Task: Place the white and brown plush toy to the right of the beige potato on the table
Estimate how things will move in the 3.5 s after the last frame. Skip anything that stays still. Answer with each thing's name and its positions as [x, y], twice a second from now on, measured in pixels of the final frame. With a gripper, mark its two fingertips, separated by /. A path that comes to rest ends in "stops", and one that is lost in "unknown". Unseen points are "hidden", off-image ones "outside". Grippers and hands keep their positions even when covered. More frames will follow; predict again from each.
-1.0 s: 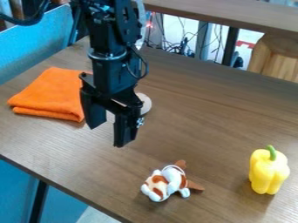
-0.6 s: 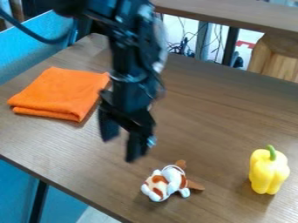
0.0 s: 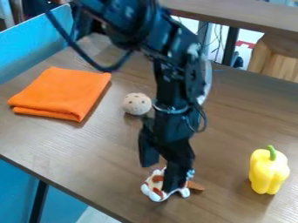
white and brown plush toy: [168, 183] [166, 185] [159, 169] [162, 149] [165, 129] [168, 113] [172, 115] [175, 118]
black robot gripper: [149, 164]/[173, 189] [155, 179]/[173, 200] [149, 167]/[165, 184] [152, 147]/[168, 161] [156, 127]/[172, 139] [159, 111]/[175, 120] [160, 107]/[182, 117] [161, 104]/[188, 113]

